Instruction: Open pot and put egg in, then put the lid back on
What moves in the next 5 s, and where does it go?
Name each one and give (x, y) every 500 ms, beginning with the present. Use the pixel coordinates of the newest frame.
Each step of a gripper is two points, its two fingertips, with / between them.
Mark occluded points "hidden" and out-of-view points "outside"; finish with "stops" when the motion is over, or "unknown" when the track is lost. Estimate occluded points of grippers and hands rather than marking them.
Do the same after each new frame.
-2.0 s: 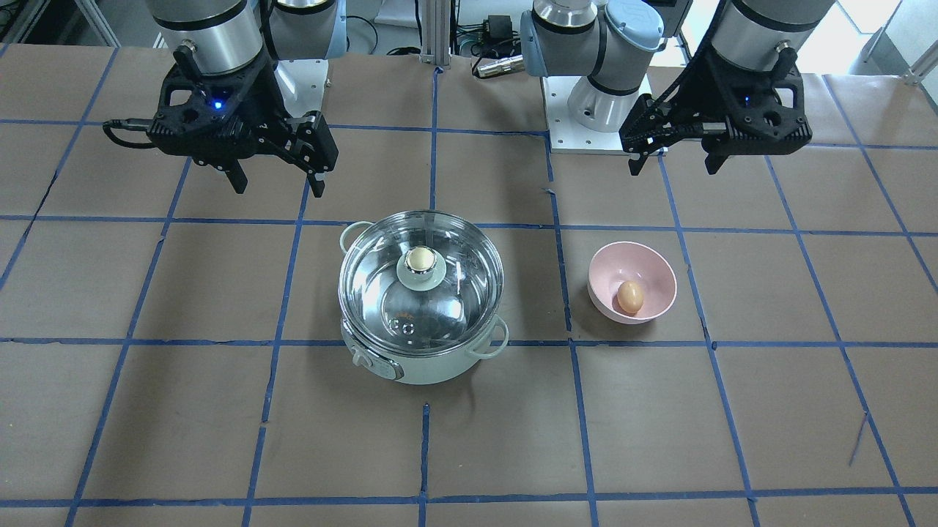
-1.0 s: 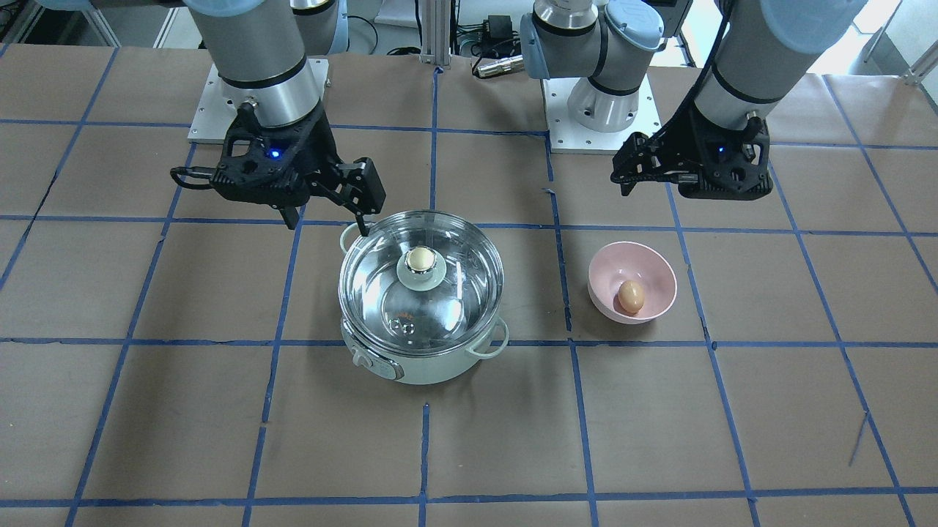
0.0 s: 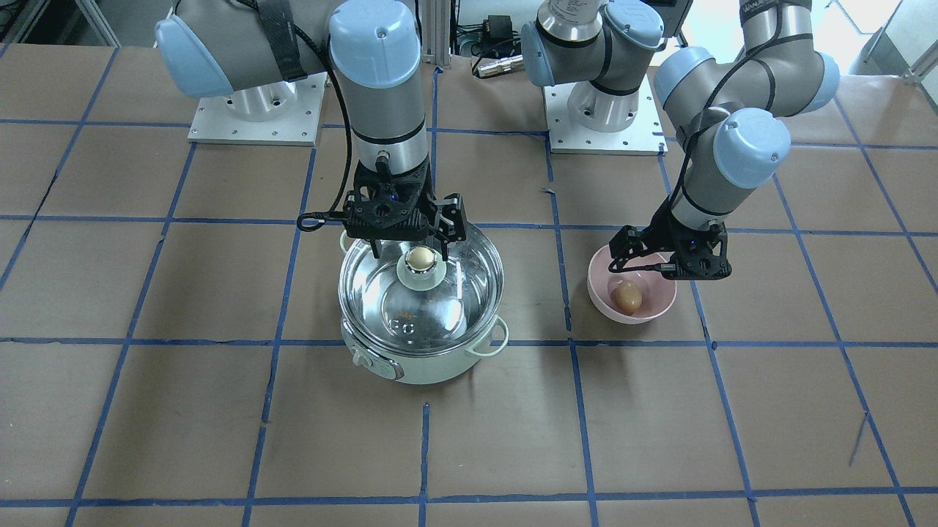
glass pot lid: (421, 280) (421, 280) (400, 279) (363, 279) (326, 278) (279, 258) (227, 228) (229, 226) (226, 227) (222, 228) (217, 230)
brown egg: (629, 297) (629, 297) (629, 297) (629, 297) (629, 297) (629, 297) (629, 297) (628, 298) (601, 297) (568, 296) (535, 294)
robot's left gripper: (669, 264)/(619, 264) (667, 276)/(618, 278) (654, 278)/(607, 284) (651, 284)/(604, 290) (650, 287)/(604, 293) (645, 291)/(602, 296) (639, 292)/(602, 297) (631, 295)/(609, 298) (641, 299)/(618, 303) (646, 301)/(619, 304) (554, 294)/(523, 291)
robot's right gripper: (441, 259)/(379, 256) (448, 264)/(393, 263) (443, 267)/(406, 267) (432, 268)/(398, 267) (364, 260)/(326, 256) (258, 252)/(218, 246) (236, 208)/(196, 201) (243, 202)/(203, 196) (229, 207)/(188, 202) stops

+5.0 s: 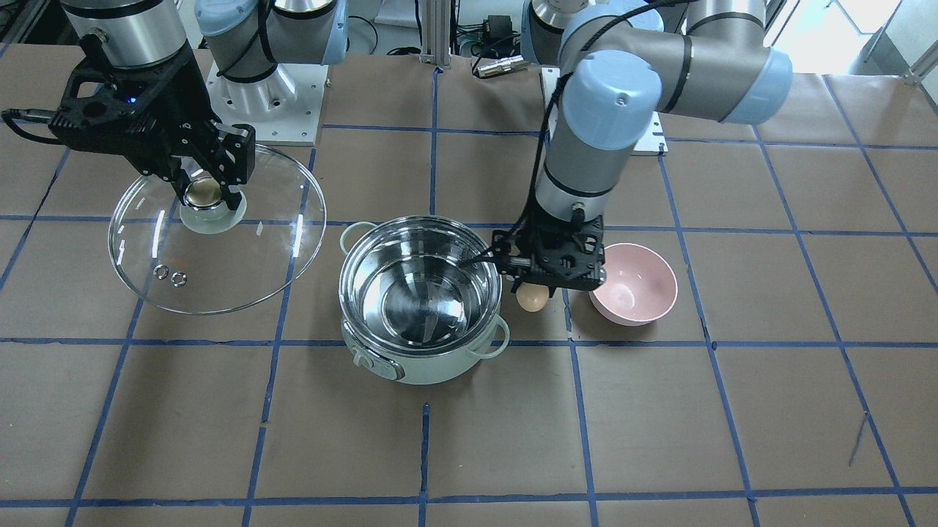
glass pot lid: (217, 230) (219, 229) (221, 229) (223, 228) (225, 226) (270, 238) (336, 257) (401, 276) (418, 277) (422, 274) (425, 271)
brown egg: (532, 294) (505, 296) (477, 297) (454, 301) (460, 317) stops
robot's left gripper: (545, 292)/(514, 288) (484, 280)/(454, 273) (464, 295)/(436, 288) (468, 300)/(439, 292) (503, 306)/(452, 295) (616, 273)/(551, 266) (696, 200)/(625, 194) (695, 191)/(622, 186) (706, 175)/(632, 173) (713, 169)/(639, 168) (711, 165)/(638, 164)
robot's right gripper: (231, 206)/(191, 202) (234, 206)/(193, 202) (234, 206)/(194, 202) (236, 205)/(196, 201) (238, 204)/(198, 200) (290, 222)/(251, 218) (392, 253)/(356, 251) (427, 265)/(392, 262) (437, 261)/(403, 258) stops

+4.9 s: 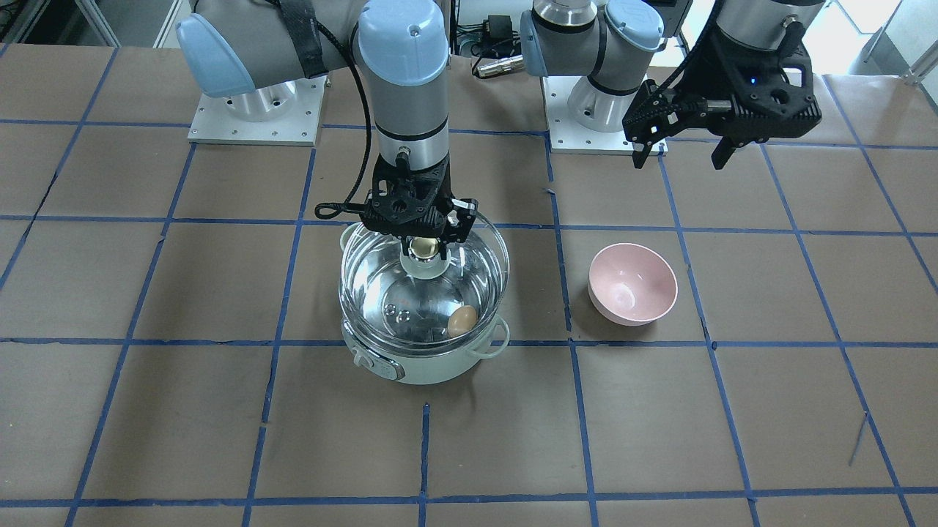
robot's right gripper: (440, 256)/(408, 252) (441, 257)/(409, 254) (441, 259)/(409, 255) (440, 259)/(407, 256) (441, 263)/(408, 260) (441, 264)/(408, 261) (442, 264)/(406, 261) (444, 263)/(404, 261) (437, 265)/(398, 262) (399, 273)/(355, 267) (278, 221)/(226, 213)

